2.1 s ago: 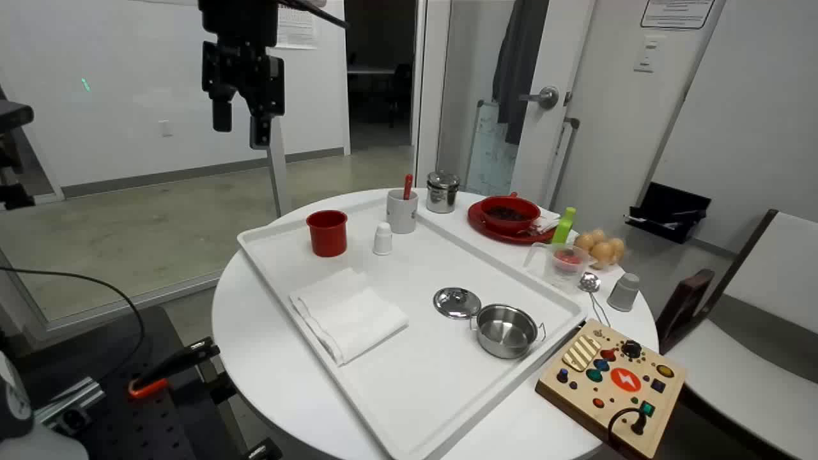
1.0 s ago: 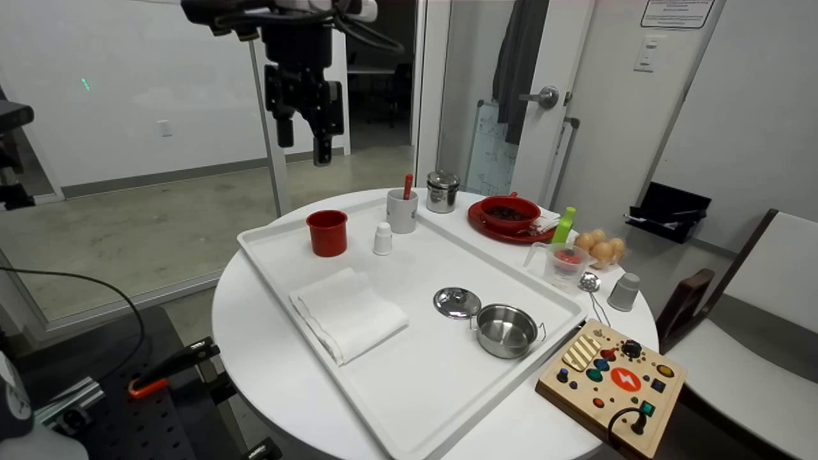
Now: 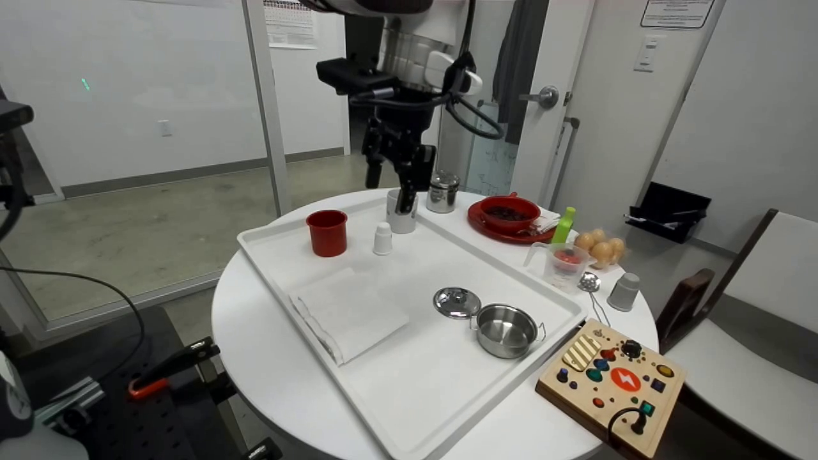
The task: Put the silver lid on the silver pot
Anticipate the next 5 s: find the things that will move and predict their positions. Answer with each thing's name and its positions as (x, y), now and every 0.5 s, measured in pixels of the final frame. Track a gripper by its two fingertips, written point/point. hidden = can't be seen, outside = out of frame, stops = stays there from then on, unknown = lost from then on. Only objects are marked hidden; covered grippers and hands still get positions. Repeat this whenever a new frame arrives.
gripper: (400, 214)/(372, 190) (416, 240)/(390, 217) (456, 274)/(432, 249) (474, 279)/(451, 255) (450, 296)/(429, 272) (459, 296)/(437, 272) (466, 305)/(442, 280) (480, 313)/(456, 287) (467, 310)/(444, 284) (456, 307)/(441, 290) (456, 296)/(451, 290)

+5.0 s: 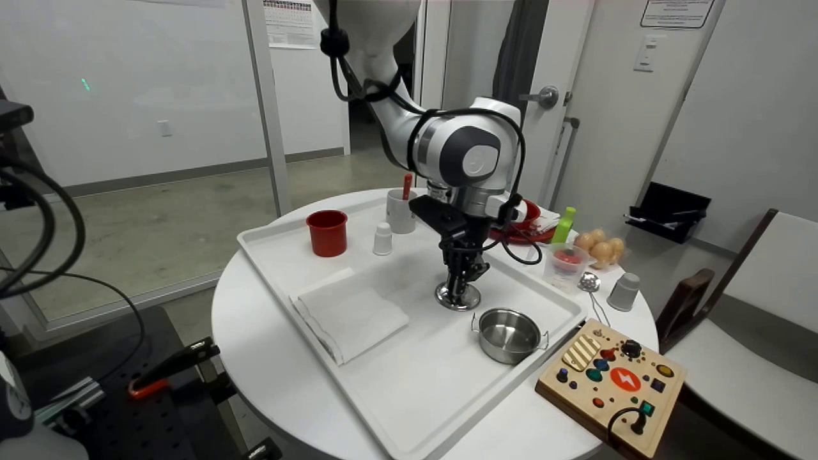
silver lid: (458, 295) (458, 286) (458, 275) (463, 268) (479, 282) (484, 299) (496, 313) (505, 319) (509, 321) (513, 325) (514, 326)
gripper: (456, 296)/(451, 290) (456, 294)/(451, 289) (455, 273)/(450, 268) (460, 264)/(455, 259) (481, 281)/(476, 274) (480, 299)/(476, 293) (494, 315)/(489, 308) (498, 320)/(494, 312) (504, 320)/(499, 313) (510, 326)/(506, 318) (510, 327)/(506, 320)

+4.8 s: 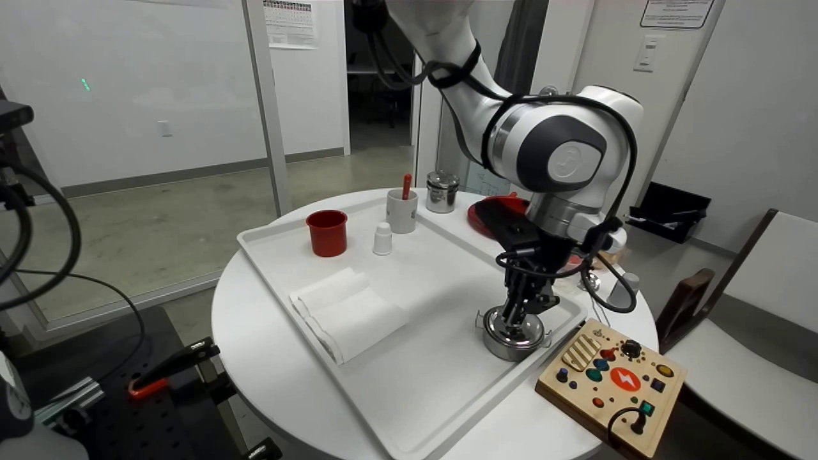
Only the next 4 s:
silver lid: (514, 326) (514, 326) (513, 327) (507, 329) (495, 332) (489, 332) stops
silver pot: (513, 333) (513, 333) (513, 333) (506, 336) (494, 339) stops
gripper: (510, 327)/(506, 319) (510, 327)/(506, 320) (509, 328)/(505, 321) (506, 329)/(502, 322) (487, 333)/(483, 325) (479, 336)/(466, 308) (470, 296)/(444, 262) (447, 228)/(413, 201) (427, 194)/(393, 172)

